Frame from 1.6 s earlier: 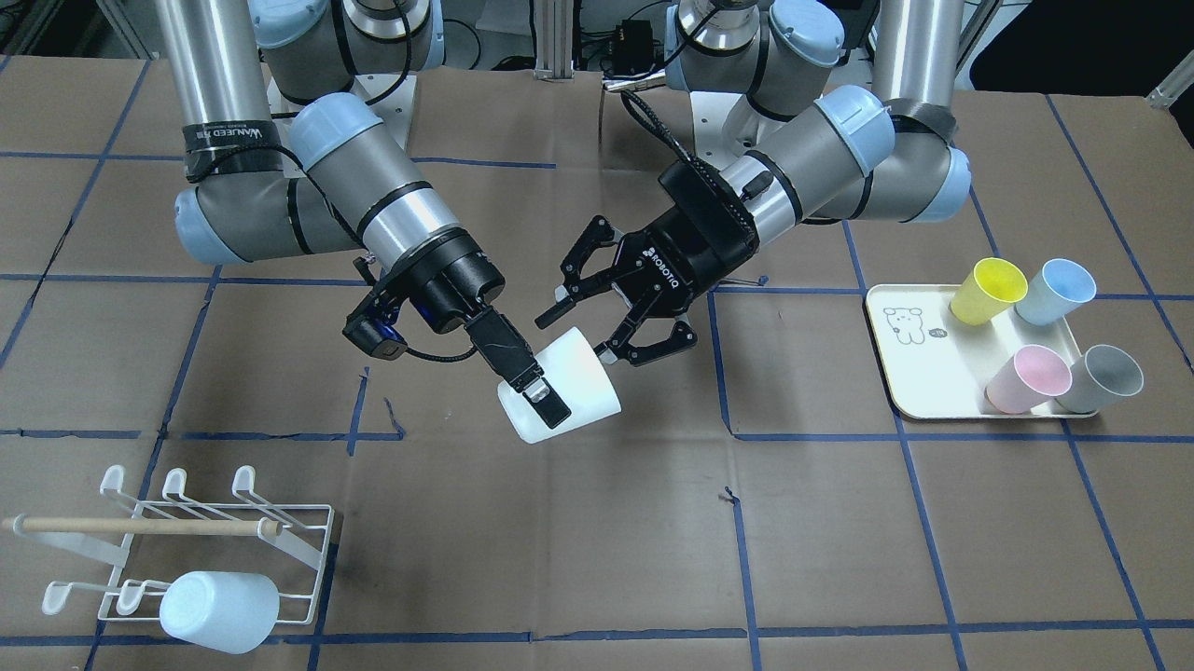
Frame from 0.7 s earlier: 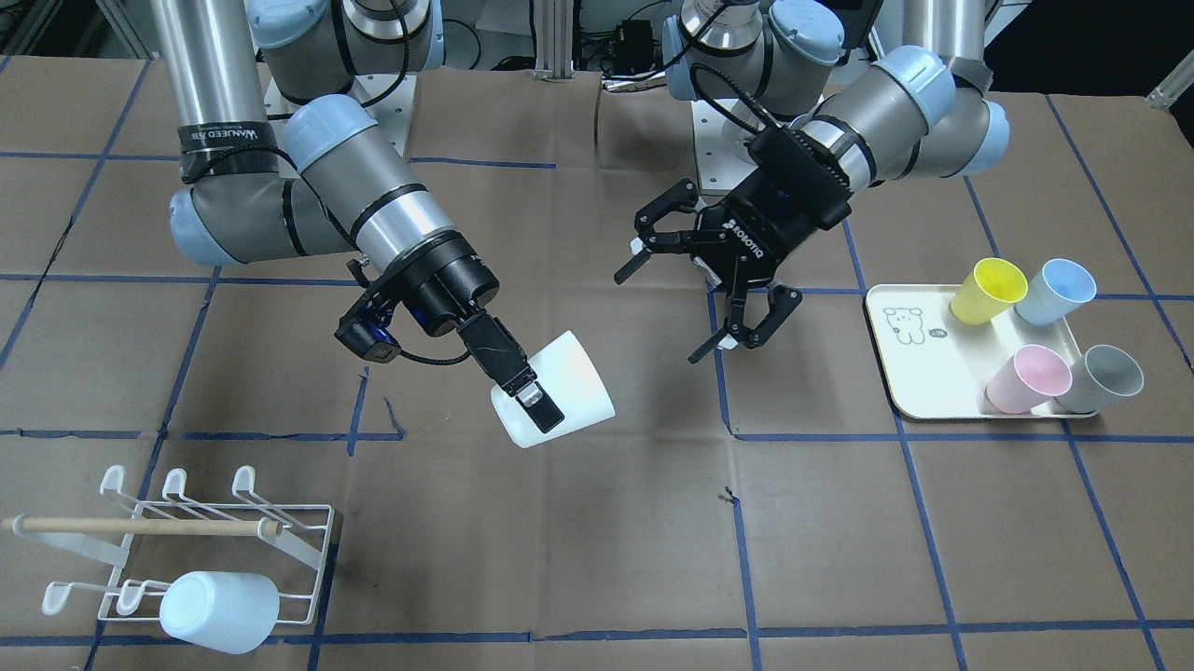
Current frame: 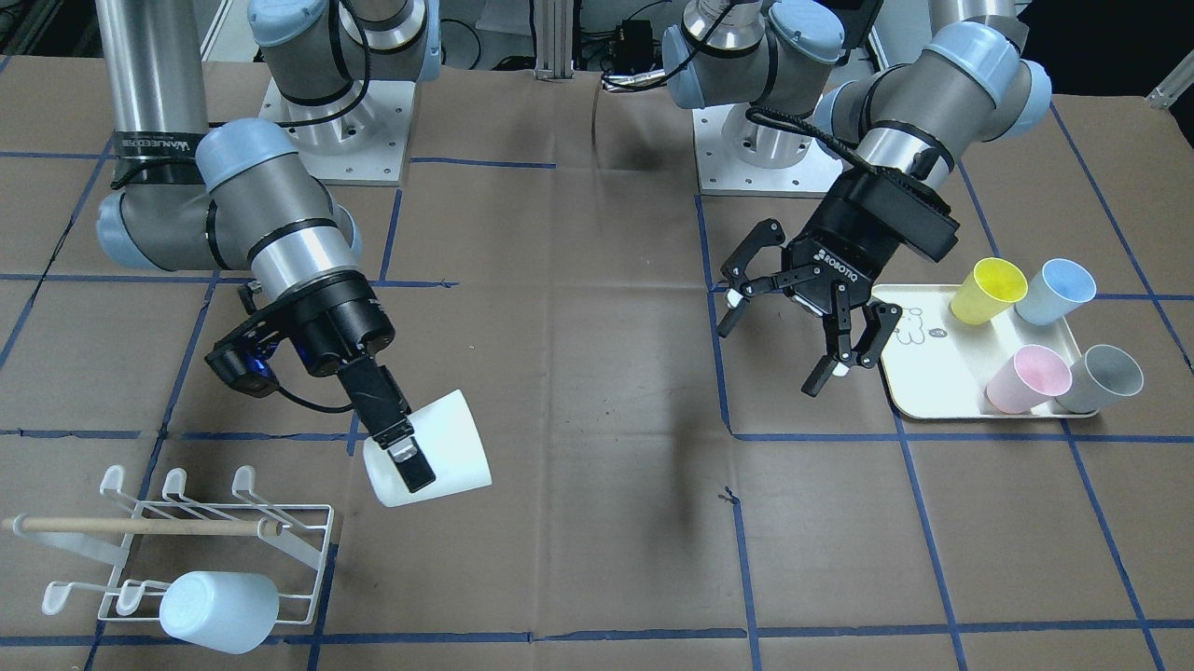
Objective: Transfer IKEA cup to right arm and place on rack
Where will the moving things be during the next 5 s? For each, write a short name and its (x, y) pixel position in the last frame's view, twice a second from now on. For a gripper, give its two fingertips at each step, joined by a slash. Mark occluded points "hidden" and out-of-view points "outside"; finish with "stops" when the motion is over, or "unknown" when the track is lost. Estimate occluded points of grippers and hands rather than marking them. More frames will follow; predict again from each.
white cup: (427, 449) (314, 479) (200, 509) (96, 529) (39, 553) (22, 585) (12, 609) (34, 607) (44, 604) (61, 604) (79, 604)
robot's left gripper: (799, 392)/(720, 338) (866, 415)/(781, 391) (878, 335)/(792, 330) (874, 280)/(786, 276) (864, 278)/(776, 272) (871, 282)/(781, 276) (877, 284)/(786, 279) (880, 283)/(789, 278) stops
robot's right gripper: (430, 483)/(435, 482) (326, 510)/(304, 524) (229, 530)/(166, 552) (119, 546)/(30, 564) (36, 593)/outside (10, 635)/outside (26, 637)/outside (50, 634)/outside (63, 625)/outside (56, 614)/outside (10, 559)/outside

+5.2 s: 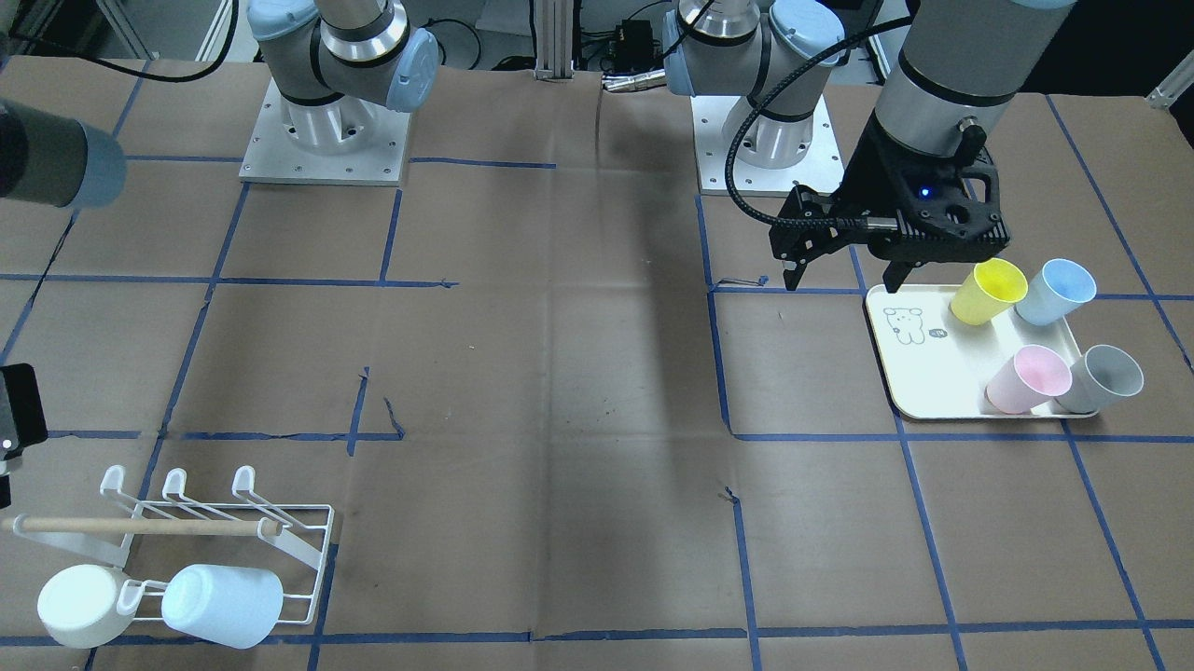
robot's right gripper: outside (79, 433)/outside (225, 335)/(126, 340) (272, 252)/(182, 260) (281, 226)/(184, 220) (354, 219)/(261, 215) (364, 217)/(272, 215) stops

